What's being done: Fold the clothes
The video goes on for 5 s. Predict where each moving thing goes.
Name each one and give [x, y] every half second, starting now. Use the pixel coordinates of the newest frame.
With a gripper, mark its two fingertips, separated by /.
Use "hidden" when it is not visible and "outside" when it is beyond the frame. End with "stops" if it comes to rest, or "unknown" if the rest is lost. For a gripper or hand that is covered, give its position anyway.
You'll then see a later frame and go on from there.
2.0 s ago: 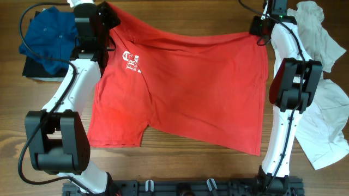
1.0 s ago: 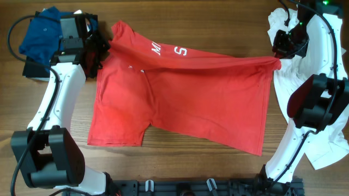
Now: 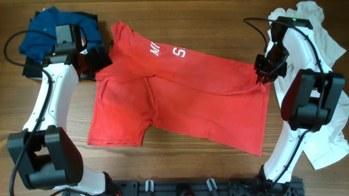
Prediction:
red T-shirt: [178, 93] [178, 93] [178, 93] [178, 93] [178, 93] [178, 93] [178, 93] [180, 91] [183, 89] stops
robot's left gripper: [84, 71]/[108, 58] [73, 65]/[100, 53] [70, 105]/[100, 92] [87, 130]/[112, 115] [103, 142]/[124, 128] [109, 147]/[122, 138] [120, 140]/[120, 140] [124, 118]/[124, 118] [118, 107]/[118, 107] [113, 105]/[113, 105] [111, 101]/[111, 101]
robot's right gripper: [258, 82]/[261, 83] [269, 60]/[295, 70] [275, 95]/[303, 111] [251, 117]/[274, 134] [246, 117]/[269, 133] [247, 114]/[269, 130] [248, 114]/[267, 128] [246, 130]/[262, 142] [247, 144]/[260, 155] [242, 139]/[253, 149] [239, 148]/[248, 157]

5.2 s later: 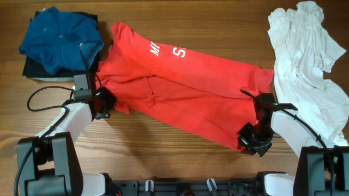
red T-shirt: [184, 87] [184, 87] [182, 79] [177, 84] [174, 86] [174, 86] [174, 86] [174, 86] [174, 87] [174, 86] [172, 90]
robot's left gripper: [111, 101]/[111, 101] [111, 105]/[111, 105] [98, 90]/[98, 90] [90, 89]/[91, 89] [97, 87]/[97, 87] [99, 85]/[99, 85] [99, 85]/[99, 85] [99, 85]/[99, 85] [99, 85]/[99, 85] [98, 85]/[99, 85] [90, 86]/[90, 86]
robot's right gripper: [240, 149]/[242, 152] [242, 149]/[242, 149] [261, 119]/[261, 119] [271, 124]/[271, 125] [244, 133]/[255, 140] [233, 130]/[242, 137] [234, 129]/[241, 134] [235, 134]/[242, 138] [237, 136]/[239, 137] [243, 134]/[243, 134] [262, 129]/[263, 129]

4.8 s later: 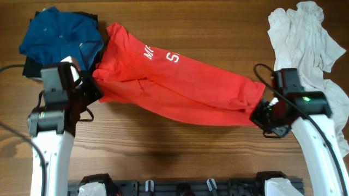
red T-shirt: [173, 84] [169, 100] [172, 102] [175, 104] [177, 106] [177, 106] [176, 106] [174, 106] [173, 103] [171, 99] [169, 95]
robot's left gripper: [94, 85]/[94, 85] [87, 93]/[87, 93] [93, 77]/[93, 76] [106, 58]/[106, 58] [121, 55]/[121, 55] [112, 57]/[130, 51] [92, 63]/[117, 53] [93, 70]/[117, 60] [93, 70]/[117, 60] stops
robot's right gripper: [257, 123]/[257, 123] [267, 137]/[267, 137] [263, 121]/[264, 121] [260, 111]/[260, 112] [262, 104]/[262, 105] [252, 103]/[267, 111] [246, 108]/[266, 120] [249, 121]/[257, 128] [258, 112]/[258, 112] [273, 91]/[274, 92] [219, 78]/[220, 78]

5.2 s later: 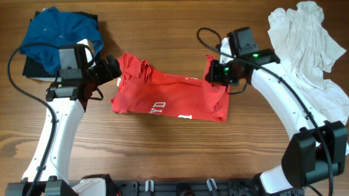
robot's left gripper: [94, 73]/[118, 63] [94, 73]/[118, 63] [94, 73]/[118, 63] [94, 73]/[117, 63] [94, 73]/[117, 63] [101, 81]/[125, 73] [114, 79]/[136, 78] [128, 79]/[140, 81] [123, 87]/[124, 87] [122, 80]/[123, 80] [151, 82]/[152, 82]
robot's right gripper: [207, 78]/[207, 78] [183, 75]/[199, 78] [189, 80]/[206, 82] [187, 87]/[187, 87] [169, 104]/[173, 104] [175, 98]/[199, 97] [200, 90]/[226, 90] [201, 88]/[227, 88] [209, 90]/[209, 90] [201, 103]/[201, 103] [200, 103]/[200, 103]

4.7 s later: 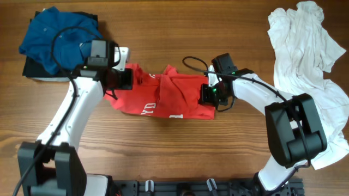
red T-shirt: [162, 95] [178, 95] [183, 95] [188, 95] [185, 95] [183, 95] [184, 95] [187, 98] [191, 102] [196, 106] [200, 104]
robot's left gripper: [129, 80]/[130, 80] [169, 83]/[169, 84] [192, 81]/[192, 81] [192, 83]/[197, 84] [180, 64]/[206, 69] [105, 43]/[134, 36] [104, 47]/[133, 40] [108, 50]/[136, 43] [109, 52]/[137, 46] [105, 51]/[134, 45] [105, 51]/[134, 45]
robot's right gripper: [200, 103]/[200, 103] [200, 103]/[200, 103] [200, 103]/[200, 103] [229, 65]/[230, 65] [240, 65]/[243, 66] [184, 79]/[194, 76] [174, 94]/[175, 94] [207, 107]/[207, 107] [213, 112]/[226, 114] [191, 95]/[202, 91] [188, 92]/[189, 91]

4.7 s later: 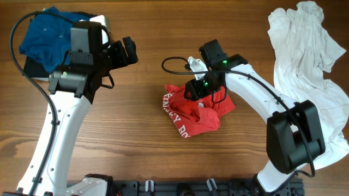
red T-shirt: [198, 108] [201, 102] [203, 97] stops
robot's left gripper: [105, 51]/[134, 45] [105, 51]/[134, 45] [105, 51]/[134, 45] [105, 51]/[134, 45] [105, 51]/[134, 45] [107, 54]/[135, 47] [115, 59]/[142, 53] [128, 64]/[154, 60] [157, 79]/[181, 81] [175, 87]/[198, 95] [175, 93]/[196, 105]
robot's right gripper: [186, 96]/[195, 92] [192, 90]/[192, 90] [214, 53]/[225, 49] [217, 84]/[233, 83] [220, 108]/[230, 108] [227, 109]/[235, 109] [223, 89]/[241, 90] [218, 88]/[238, 89] [219, 81]/[239, 82] [243, 71]/[262, 79] [242, 71]/[261, 79]

